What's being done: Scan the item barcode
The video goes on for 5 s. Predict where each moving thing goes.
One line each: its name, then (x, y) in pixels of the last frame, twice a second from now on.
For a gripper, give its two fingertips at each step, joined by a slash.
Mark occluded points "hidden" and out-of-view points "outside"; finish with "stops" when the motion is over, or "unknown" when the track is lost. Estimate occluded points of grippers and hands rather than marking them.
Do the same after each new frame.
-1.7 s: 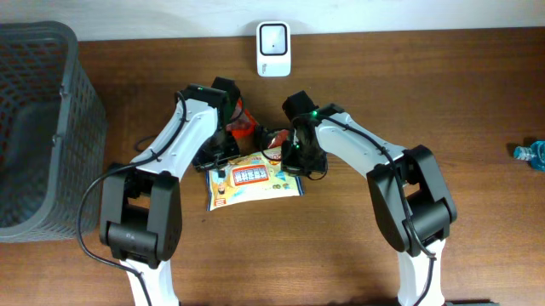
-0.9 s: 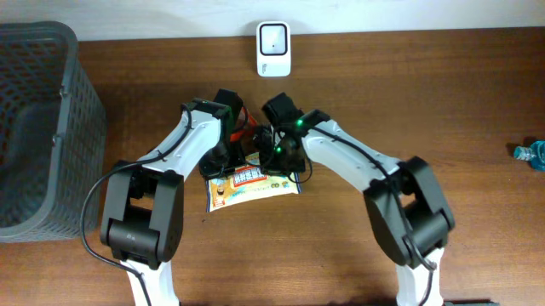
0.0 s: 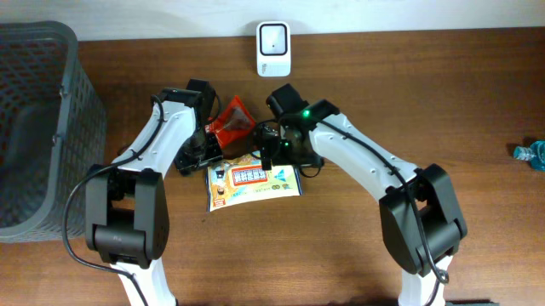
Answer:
large yellow snack bag: (253, 179) (253, 179) (245, 181) (250, 180) (251, 179) (246, 177) (251, 175) (253, 175) (244, 174) (187, 128) (197, 125)
robot's left gripper: (194, 176)/(210, 171) (174, 177)/(209, 159) (170, 179)/(205, 160) (174, 175)/(199, 160) (167, 179)/(201, 159) (167, 181)/(201, 162) (182, 177)/(214, 164) (212, 181)/(236, 173) (217, 177)/(217, 177) (160, 131)/(160, 131) (146, 138)/(146, 138)
robot's right gripper: (265, 165)/(301, 163) (273, 168)/(308, 165) (281, 177)/(281, 177) (303, 158)/(304, 158) (277, 173)/(301, 171) (289, 170)/(289, 170) (314, 135)/(321, 135) (311, 138)/(325, 137) (311, 139)/(325, 138) (311, 142)/(326, 141) (328, 139)/(342, 139)

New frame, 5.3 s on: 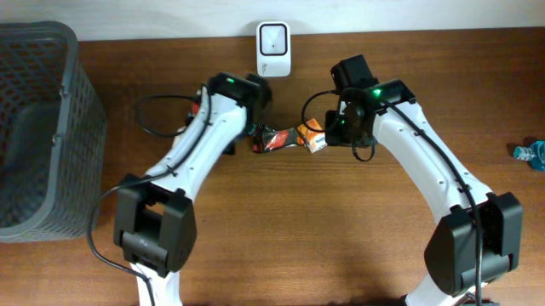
large yellow snack bag: (203, 124) (228, 172) (227, 172) (226, 172) (246, 175) (262, 177) (264, 177) (265, 179) (277, 181) (286, 184) (289, 184)
robot's left gripper: (191, 150)/(191, 150) (244, 165)/(272, 166) (170, 128)/(192, 121) (161, 137)/(183, 132) (159, 139)/(184, 133) (199, 159)/(201, 158) (226, 168)/(226, 168) (235, 174)/(235, 174) (203, 165)/(203, 165) (257, 178)/(257, 178) (224, 184)/(224, 184)
robot's right gripper: (332, 137)/(348, 138) (349, 131)/(372, 136) (300, 139)/(330, 140) (251, 174)/(275, 172) (261, 179)/(261, 179) (308, 169)/(308, 169) (303, 161)/(310, 160) (281, 172)/(286, 172) (315, 176)/(334, 174) (303, 181)/(307, 181) (326, 182)/(354, 175)

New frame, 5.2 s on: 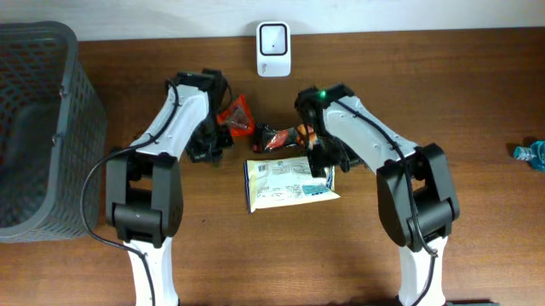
large yellow snack bag: (290, 183) (290, 183) (290, 182) (290, 181) (295, 178) (286, 171) (264, 164) (272, 165) (298, 178) stops
robot's left gripper: (216, 170)/(216, 170) (201, 162)/(237, 152) (193, 156)/(228, 142) (169, 158)/(202, 140) stops
robot's right gripper: (328, 177)/(365, 167) (290, 181)/(324, 172) (287, 205)/(317, 183) (259, 216)/(279, 182) (278, 198)/(282, 190) (264, 174)/(265, 174) (255, 153)/(255, 153) (277, 145)/(278, 146) (336, 145)/(355, 146) (290, 185)/(317, 170) (294, 188)/(313, 180)

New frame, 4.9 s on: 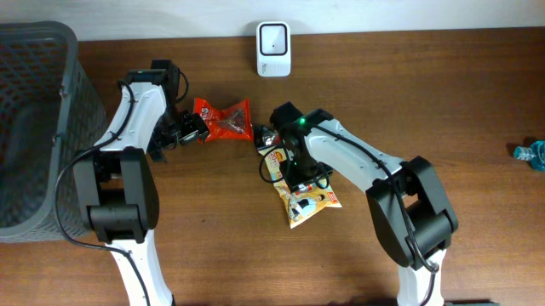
large yellow snack bag: (299, 178) (299, 178) (299, 179) (298, 180) (296, 174) (287, 139) (279, 101) (276, 51) (279, 46) (279, 65) (284, 73)
robot's right gripper: (294, 188)/(314, 179) (301, 185)/(306, 183) (284, 185)/(319, 173) (287, 189)/(304, 183) (292, 184)/(297, 183) (290, 162)/(290, 162) (272, 97)/(272, 97) (276, 40)/(276, 40) (283, 47)/(283, 48) (280, 63)/(280, 63) (292, 75)/(292, 75)

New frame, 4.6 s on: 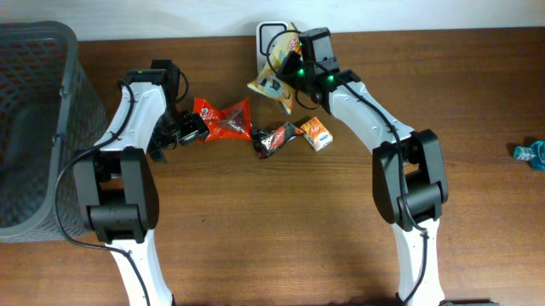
large yellow snack bag: (279, 70) (285, 73) (286, 70) (285, 65) (291, 70) (306, 100) (305, 101) (304, 101) (301, 90) (297, 72) (293, 54)
small orange tissue pack: (316, 133) (316, 133) (316, 133) (316, 133) (316, 135) (318, 141) (318, 142) stops
robot's right gripper: (282, 68)/(282, 68) (292, 76)/(292, 76) (285, 58)/(285, 58) (288, 66)/(288, 66) (288, 53)/(289, 53) (279, 87)/(311, 84) (295, 102)/(329, 96) (298, 113)/(324, 108) (309, 116)/(309, 116) (302, 75)/(302, 75) (294, 56)/(295, 56)

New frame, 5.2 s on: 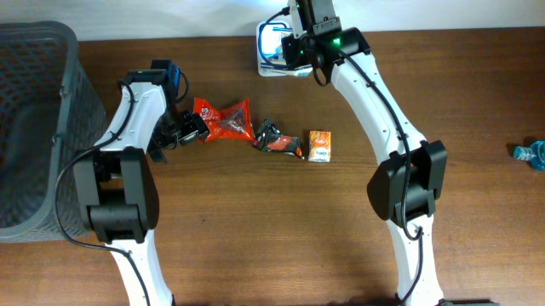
large yellow snack bag: (291, 47) (293, 76) (294, 105) (289, 93) (276, 44) (305, 53) (471, 71) (530, 112) (522, 124) stops
robot's right gripper: (293, 46)/(293, 46) (296, 48)/(303, 46) (292, 92)/(318, 96) (298, 95)/(298, 95) (279, 32)/(279, 32) (293, 46)/(293, 46) (498, 60)/(498, 60) outside (516, 88)/(530, 108) (357, 110)/(383, 123) (323, 147)/(342, 150)

